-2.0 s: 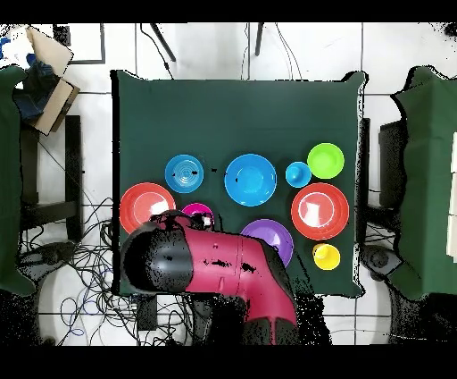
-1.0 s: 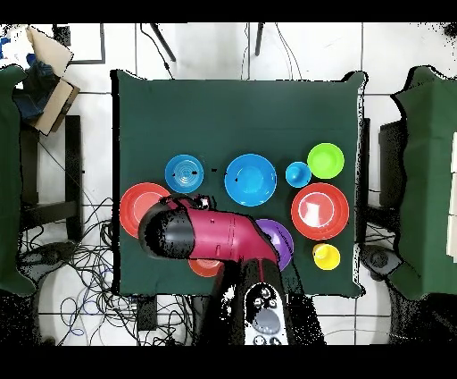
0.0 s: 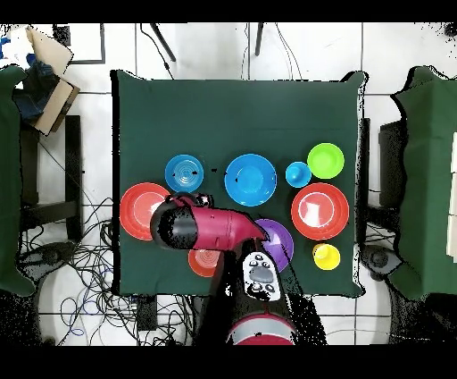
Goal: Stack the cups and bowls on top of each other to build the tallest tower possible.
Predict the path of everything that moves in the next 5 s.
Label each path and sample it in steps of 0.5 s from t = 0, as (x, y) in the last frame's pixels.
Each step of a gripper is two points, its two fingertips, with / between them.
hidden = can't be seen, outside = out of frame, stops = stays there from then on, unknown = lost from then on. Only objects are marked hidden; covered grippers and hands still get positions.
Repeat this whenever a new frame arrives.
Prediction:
gripper: (185, 196)/(199, 195) (193, 195)/(207, 195) (200, 194)/(214, 194) (195, 192)/(209, 191) (194, 185)/(208, 184) (166, 194)/(181, 192) (157, 201)/(171, 198) (175, 195)/(189, 194) (184, 188)/(198, 188) (188, 186)/(202, 185) (189, 185)/(203, 183)

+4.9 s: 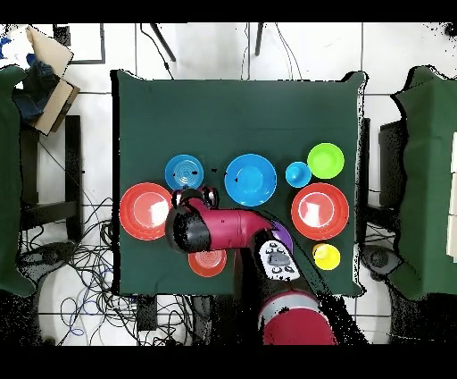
gripper: (189, 186)/(202, 184) (194, 183)/(209, 182) (193, 192)/(209, 191) (193, 204)/(208, 203) (193, 208)/(207, 206) (194, 217)/(208, 215) (198, 223)/(212, 221) (199, 223)/(212, 220) (195, 222)/(208, 219) stops

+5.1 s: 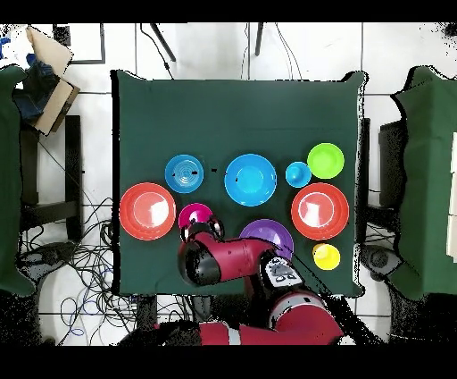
small magenta bowl: (196, 220) (201, 219) (207, 223) (202, 218) (199, 215) stops
gripper: (195, 219)/(208, 216) (197, 221)/(209, 219) (200, 224)/(213, 221) (196, 223)/(209, 220) (196, 214)/(209, 211) (201, 209)/(214, 206) (209, 206)/(223, 204) (206, 213)/(219, 211) (203, 218)/(216, 215) (201, 222)/(214, 219) (199, 223)/(211, 221)

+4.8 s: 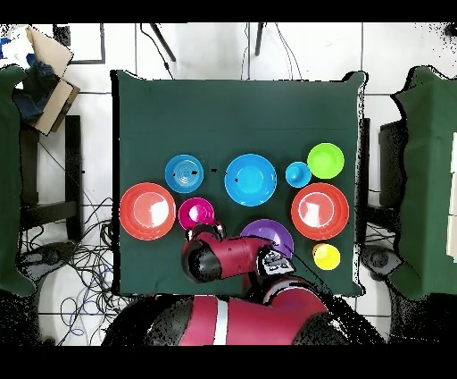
small magenta bowl: (196, 215) (196, 217) (195, 218) (192, 222) (191, 225) (193, 220) (197, 212) (209, 204) (228, 195) (225, 196) (227, 200)
gripper: (199, 222)/(212, 220) (199, 224)/(211, 222) (199, 224)/(211, 221) (204, 222)/(207, 221) (204, 222)/(206, 221) (208, 216)/(208, 216) (212, 213)/(212, 213) (228, 202)/(228, 202) (246, 196)/(246, 196) (243, 196)/(243, 196) (241, 200)/(241, 200)

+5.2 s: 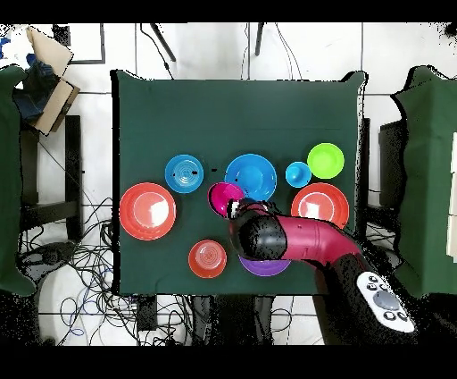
small magenta bowl: (228, 201) (244, 190) (259, 173) stops
gripper: (244, 199)/(244, 199) (263, 190)/(263, 190) (253, 183)/(269, 185) (242, 182)/(257, 183) (228, 183)/(244, 182) (203, 188)/(218, 185) (209, 195)/(223, 193) (217, 200)/(231, 198) (215, 193)/(229, 192) (215, 189)/(230, 188) (205, 193)/(220, 191)

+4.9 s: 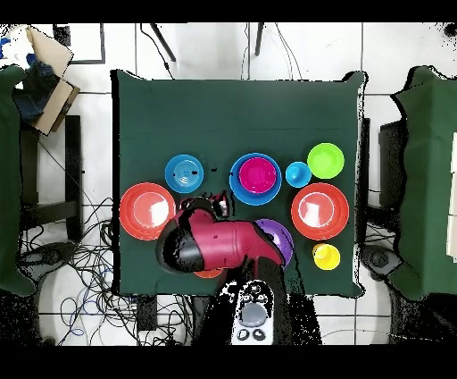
gripper: (208, 192)/(222, 190) (202, 193)/(216, 191) (205, 190)/(219, 189) (199, 195)/(213, 195) (193, 196)/(207, 196) (199, 199)/(213, 200) (186, 176)/(201, 179) (168, 151)/(184, 154) (160, 156)/(176, 159) (168, 165)/(182, 166) (170, 170)/(184, 170)

